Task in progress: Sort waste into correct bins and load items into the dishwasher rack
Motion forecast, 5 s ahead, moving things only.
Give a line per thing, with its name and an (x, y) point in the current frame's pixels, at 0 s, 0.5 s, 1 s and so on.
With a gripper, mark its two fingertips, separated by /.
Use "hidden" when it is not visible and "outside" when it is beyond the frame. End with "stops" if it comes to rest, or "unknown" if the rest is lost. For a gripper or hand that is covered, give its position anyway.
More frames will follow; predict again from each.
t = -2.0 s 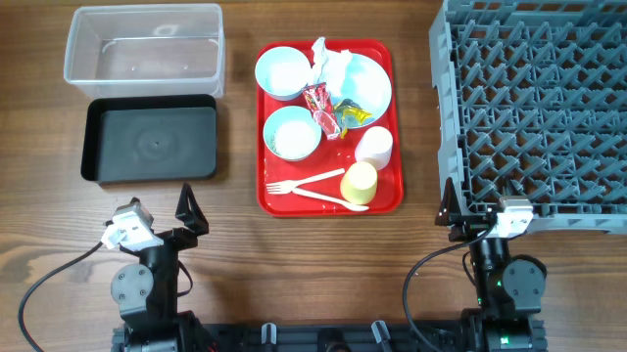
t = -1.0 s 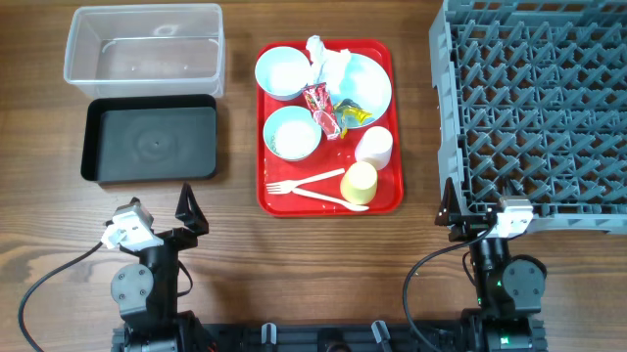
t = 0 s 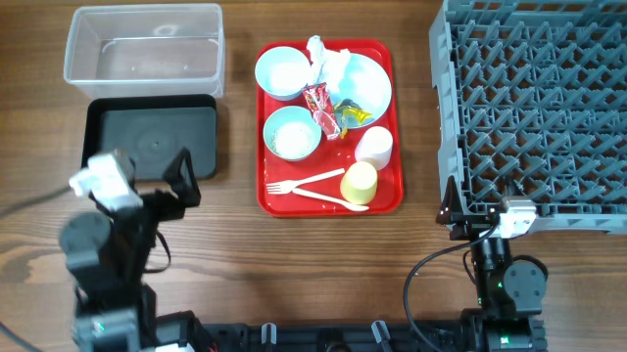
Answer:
red wrapper: (321, 110) (321, 110) (321, 110) (321, 110) (324, 110) hidden hidden hidden hidden (149, 74) (149, 74)
yellow wrapper: (352, 115) (352, 115) (352, 115) (352, 115) (351, 111) (354, 82) (220, 21) hidden hidden (154, 40) (154, 40)
robot's left gripper: (135, 160)/(187, 152) (229, 51)/(280, 57) (331, 86)/(372, 104) (321, 89)/(362, 102) (334, 101)/(346, 104) (341, 93)/(341, 93) (212, 17)/(212, 17) (142, 39)/(185, 24) (280, 40)/(324, 46) (307, 64)/(339, 71) (319, 77)/(330, 79)
robot's right gripper: (451, 177)/(504, 177) (451, 177)/(504, 177) (450, 178)/(501, 179) (447, 179)/(498, 179) (446, 179)/(497, 178) (446, 179)/(497, 178) (446, 179)/(497, 178) (446, 179)/(497, 178) (446, 179)/(497, 178) (444, 180)/(493, 180) (441, 182)/(489, 183)

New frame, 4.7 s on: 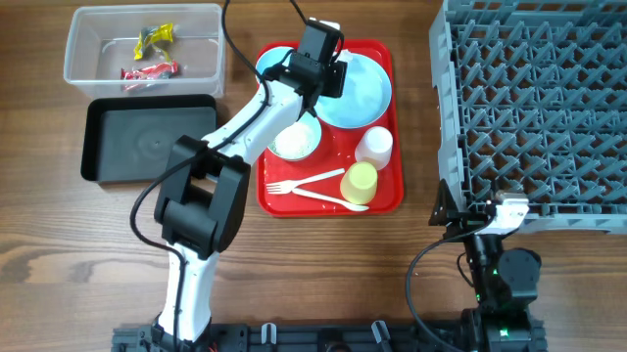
crumpled white napkin: (329, 67) (330, 66) (288, 46) (225, 18) hidden (120, 66) stops
small white paper scrap: hidden hidden hidden (288, 83) (288, 83) (288, 83) hidden hidden hidden hidden (142, 89)
robot's left gripper: (312, 67)/(339, 73) (323, 76)/(329, 77) (317, 35)/(318, 35) (132, 19)/(132, 19) (159, 35)/(204, 26) (262, 64)/(298, 71) (272, 79)/(299, 85) (280, 85)/(295, 88) (288, 79)/(288, 79) (223, 36)/(223, 36) (105, 56)/(148, 37)

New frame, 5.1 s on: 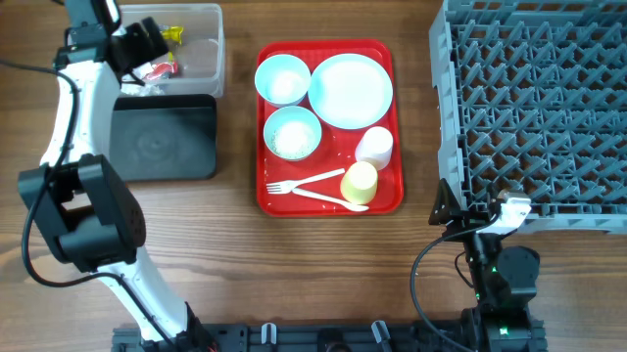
green bowl: (292, 133) (292, 133) (289, 138) (286, 144) (270, 138) (175, 140) (177, 131) (177, 121) (169, 110) stops
white rice: (292, 139) (292, 139) (289, 145) (285, 151) (269, 146) (170, 149) (176, 148) (177, 149) (164, 153) stops
robot's left gripper: (120, 57)/(162, 38) (252, 90)/(290, 91) (301, 136)/(335, 143) (315, 151)/(316, 152) (301, 139)/(301, 139) (199, 122)/(199, 122) (199, 120)/(199, 120) (172, 112)/(172, 112) (166, 101)/(166, 101) (160, 101)/(160, 101) (159, 101)/(159, 101)

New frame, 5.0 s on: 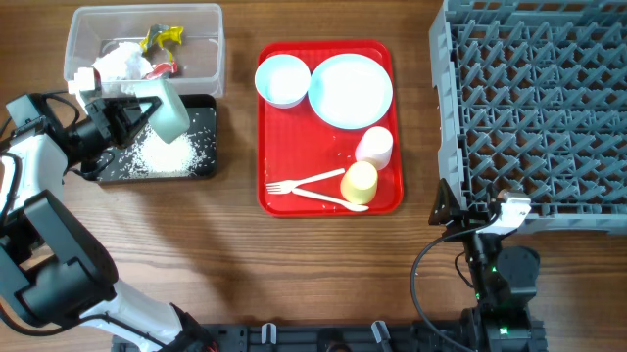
green bowl: (165, 110) (208, 117) (251, 124) (286, 129) stops
yellow cup: (359, 183) (359, 183) (359, 183) (359, 183) (359, 183) (359, 183) (359, 183) (359, 183) (358, 184) (356, 188) (416, 158)
robot's left gripper: (159, 101)/(159, 101) (248, 102)/(248, 102) (306, 127)/(306, 127) (290, 133)/(323, 147) (212, 100)/(267, 99) (188, 115)/(242, 109) (187, 115)/(241, 109) (178, 114)/(233, 108) (140, 120)/(194, 105) stops
robot's right gripper: (442, 181)/(487, 185) (442, 181)/(487, 185) (442, 181)/(487, 185) (442, 181)/(487, 185) (429, 177)/(473, 171) (391, 97)/(439, 94) (348, 149)/(392, 139) (346, 172)/(388, 169) (342, 185)/(378, 182) (345, 188)/(373, 184) (395, 157)/(428, 157)

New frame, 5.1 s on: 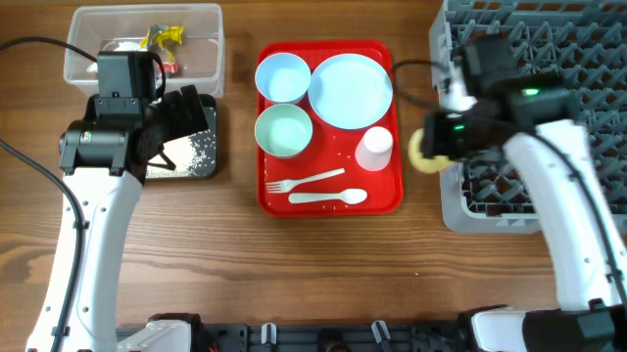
yellow cup: (431, 151) (577, 161) (576, 177) (574, 190) (573, 198) hidden (575, 198) stops
pale pink cup: (374, 148) (374, 148) (374, 148) (374, 148) (374, 148) (374, 148) (374, 148) (374, 139) (373, 133) (373, 134) (388, 135)
robot's right gripper: (424, 148)/(458, 152) (576, 151)/(607, 173) (582, 162)/(610, 186) (566, 169)/(600, 198) (544, 134)/(585, 162) (356, 109)/(400, 110) (352, 142)/(393, 142) (365, 152)/(392, 152) (359, 131)/(394, 129) (363, 131)/(389, 129) (380, 132)/(411, 129)

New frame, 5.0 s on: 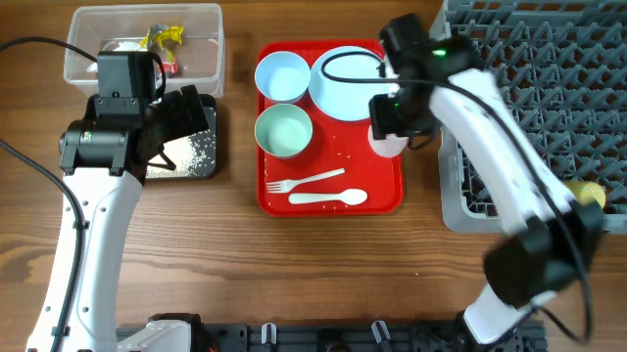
green bowl: (283, 131) (283, 131) (283, 131) (283, 131) (283, 131) (283, 131) (283, 131) (283, 131) (350, 88) (394, 59) hidden
pale pink cup: (388, 135) (512, 158) (523, 177) (521, 191) (517, 197) stops
robot's right gripper: (380, 132)/(411, 129) (500, 148)/(537, 159) (522, 171)/(553, 188) (516, 169)/(554, 190) (451, 105)/(496, 115) (346, 84)/(379, 89) (321, 115)/(351, 114) (302, 137)/(323, 133) (338, 124)/(338, 124) (511, 14)/(511, 14) outside

